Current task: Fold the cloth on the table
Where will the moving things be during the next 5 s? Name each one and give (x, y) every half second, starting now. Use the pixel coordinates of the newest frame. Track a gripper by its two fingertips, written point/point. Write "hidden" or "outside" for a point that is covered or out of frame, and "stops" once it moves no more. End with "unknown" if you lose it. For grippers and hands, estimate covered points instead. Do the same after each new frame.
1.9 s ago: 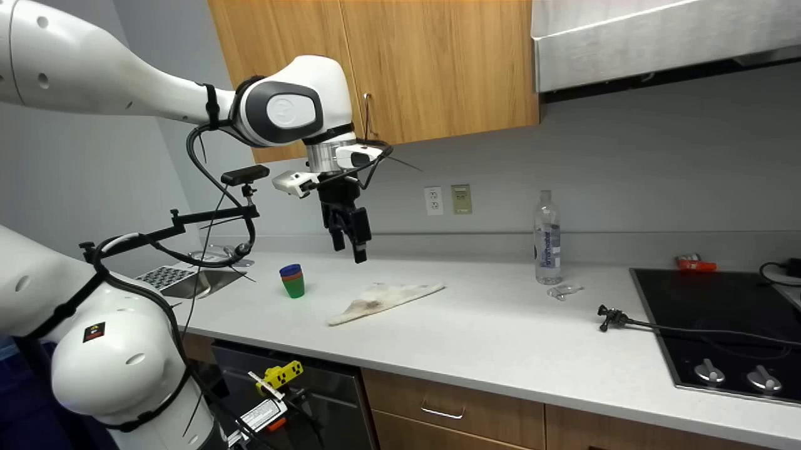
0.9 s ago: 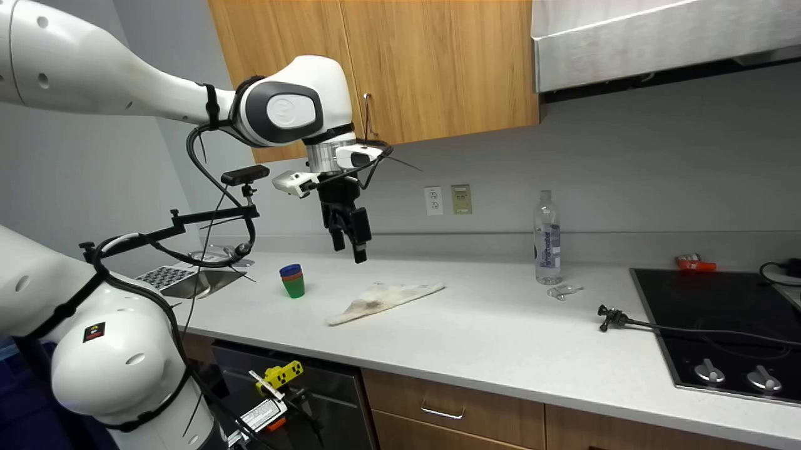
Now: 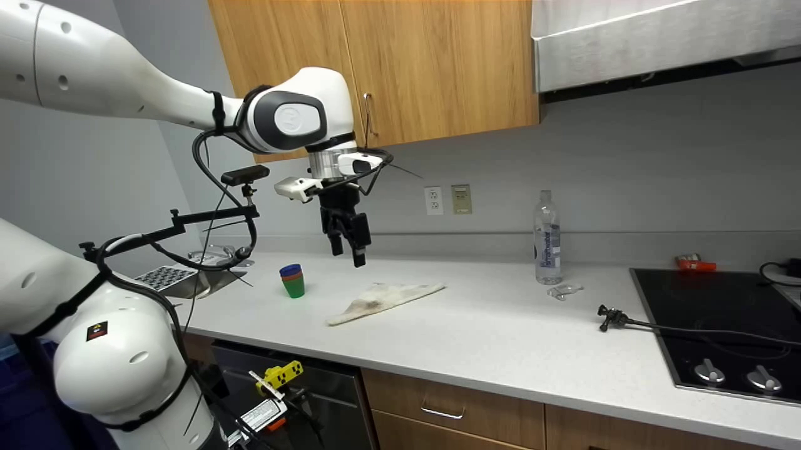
gripper: (361, 265)/(340, 255) (366, 263)/(344, 256) (368, 250)/(345, 246) (365, 249)/(341, 245) (375, 262)/(351, 259) (374, 263)/(351, 261) (365, 263)/(342, 262) (360, 279)/(337, 277) (347, 304)/(324, 300) (348, 315)/(326, 307) (350, 315)/(328, 308)

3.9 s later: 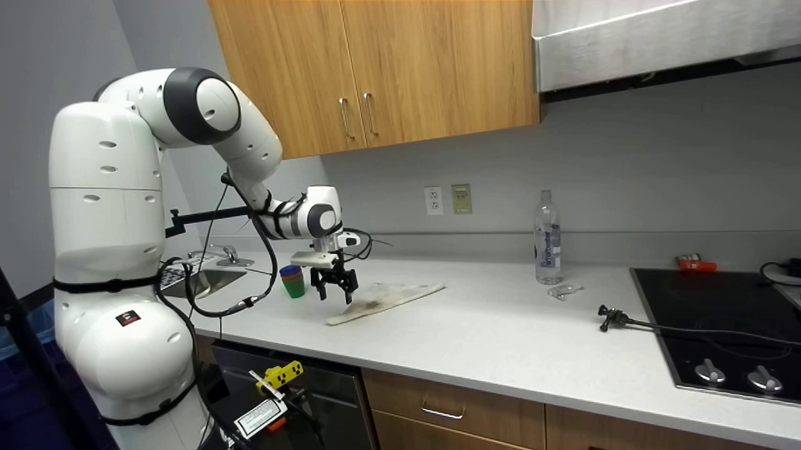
stained white cloth: (382, 299) (382, 299) (382, 299) (382, 299) (382, 299) (382, 299) (370, 305) (359, 311) (364, 310) (370, 310) (377, 309)
gripper: (349, 302)/(325, 299) (347, 313)/(326, 306) (349, 315)/(328, 308) (351, 321)/(332, 312) (348, 327)/(331, 317) (346, 326)/(339, 321) (338, 325)/(337, 324) (310, 327)/(310, 327) (321, 305)/(320, 305) (354, 300)/(354, 300) (369, 302)/(369, 301)

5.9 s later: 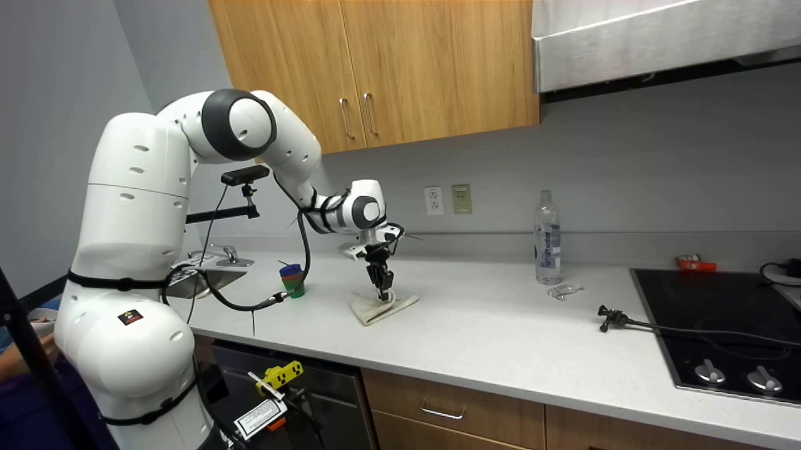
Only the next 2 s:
gripper: (386, 299)/(383, 298) (392, 294)/(382, 288) (389, 290)/(375, 283) (365, 280)/(348, 277) (349, 261)/(329, 261)

